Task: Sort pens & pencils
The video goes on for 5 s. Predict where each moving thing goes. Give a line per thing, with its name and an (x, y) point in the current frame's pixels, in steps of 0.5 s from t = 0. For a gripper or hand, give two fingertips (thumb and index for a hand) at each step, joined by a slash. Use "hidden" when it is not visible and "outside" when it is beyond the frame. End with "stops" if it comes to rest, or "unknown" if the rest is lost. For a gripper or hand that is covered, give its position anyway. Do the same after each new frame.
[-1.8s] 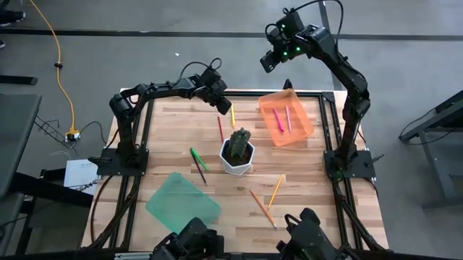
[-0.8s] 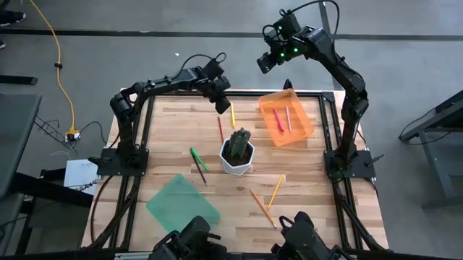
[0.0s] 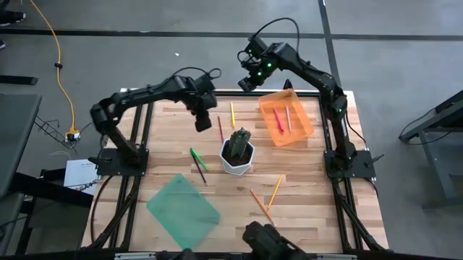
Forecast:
robot's left gripper: (208, 120)/(208, 120) (204, 118)/(204, 118) (200, 124)/(200, 124) stops
robot's right gripper: (244, 91)/(246, 89) (232, 102)/(234, 101) (227, 109)/(230, 108) (227, 114)/(230, 113) (227, 116)/(229, 115) (227, 116)/(230, 116) stops

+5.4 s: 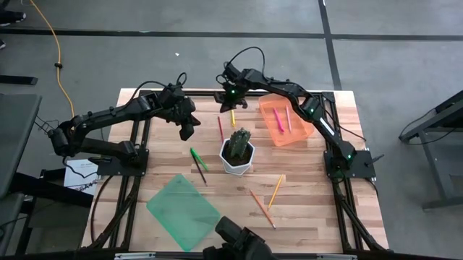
yellow pen: (232, 115) (232, 115) (232, 115) (232, 115) (232, 115) (233, 114) (239, 111) (243, 109) stops
hand on the right: outside (224, 256)/(239, 251) (227, 254)/(242, 250) (231, 253)/(246, 249) (234, 252)/(249, 248) (236, 253)/(250, 249) (242, 250)/(256, 245) (245, 248)/(260, 243) (245, 253)/(259, 248) (245, 259)/(258, 254) outside
robot's right gripper: (221, 112)/(221, 112) (214, 97)/(214, 97) (219, 99)/(219, 99) (227, 99)/(227, 99) (229, 102)/(229, 102) (230, 105)/(230, 105) (237, 101)/(237, 101) (241, 101)/(241, 101) (240, 102)/(242, 102) (242, 108)/(246, 106) (243, 108)/(246, 106)

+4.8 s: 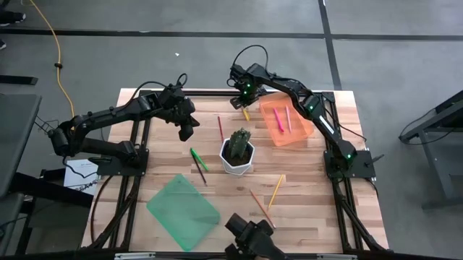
yellow pen: (244, 110) (244, 110) (244, 110) (246, 110) (247, 110) (249, 109) (250, 109) (248, 107) (245, 102) (245, 96) (250, 92)
robot's right gripper: (244, 108)/(247, 106) (241, 108)/(245, 107) (241, 109)/(244, 107) (244, 110)/(247, 109) (247, 110)/(250, 108) (248, 109)/(249, 108) (248, 109)/(249, 108) (245, 105)/(246, 104) (243, 102)/(244, 102) (242, 94)/(242, 94) (249, 91)/(250, 91)

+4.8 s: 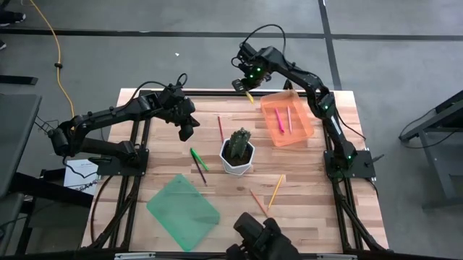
yellow pen: (246, 92) (255, 92) (257, 88) (268, 79) (284, 70) (298, 67) (307, 76) (299, 96) (292, 111) (286, 117) (283, 120)
robot's right gripper: (245, 91)/(245, 91) (256, 93)/(257, 92) (255, 89)/(256, 88) (264, 77)/(265, 77) (282, 71)/(282, 70) (296, 64)/(297, 64) (306, 76)/(307, 76) (296, 98)/(297, 98) (288, 110)/(289, 110) (285, 117)/(285, 117) (283, 119)/(283, 119)

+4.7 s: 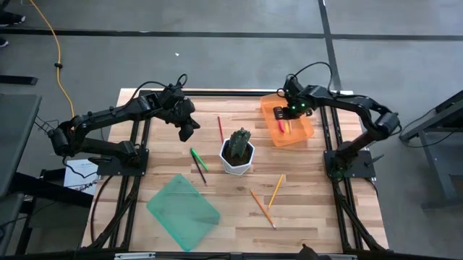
yellow pen: (284, 119) (282, 121) (279, 122) (275, 122) stops
robot's left gripper: (200, 127)/(200, 127) (200, 127)/(200, 127) (200, 127)/(200, 127) (200, 123)/(200, 123) (195, 132)/(195, 132) (188, 144)/(188, 144) (186, 148)/(186, 148) (189, 149)/(188, 151) (194, 150)/(191, 153) stops
robot's right gripper: (283, 119)/(284, 118) (282, 119)/(284, 119) (279, 116)/(283, 116) (268, 102)/(271, 102) (263, 86)/(267, 85) (263, 84)/(266, 82) (263, 86)/(266, 85) (266, 96)/(270, 94) (278, 95)/(281, 93) (283, 93)/(286, 91) (283, 92)/(287, 90)

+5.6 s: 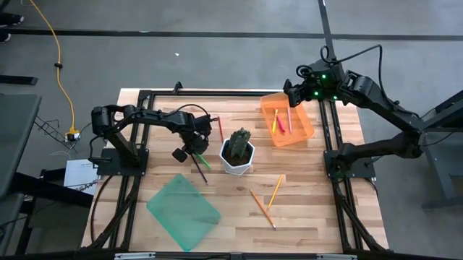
green pen: (201, 158) (202, 158) (202, 158) (203, 156) (205, 152) (207, 145) (205, 126) (212, 106) (219, 89) (225, 78) (231, 78)
robot's left gripper: (198, 152)/(196, 154) (198, 154)/(195, 156) (197, 154)/(195, 156) (197, 154)/(195, 155) (196, 151)/(195, 153) (199, 140)/(198, 142) (199, 124)/(198, 126) (207, 111)/(206, 113) (217, 88)/(217, 91) (222, 81)/(223, 84) (228, 82)/(228, 84)
robot's right gripper: (284, 91)/(287, 90) (284, 91)/(288, 89) (284, 91)/(288, 89) (284, 91)/(288, 89) (284, 91)/(288, 89) (284, 91)/(288, 89) (284, 91)/(288, 89) (282, 88)/(286, 86) (269, 88)/(271, 85) (260, 86)/(261, 83) (253, 84)/(253, 81)

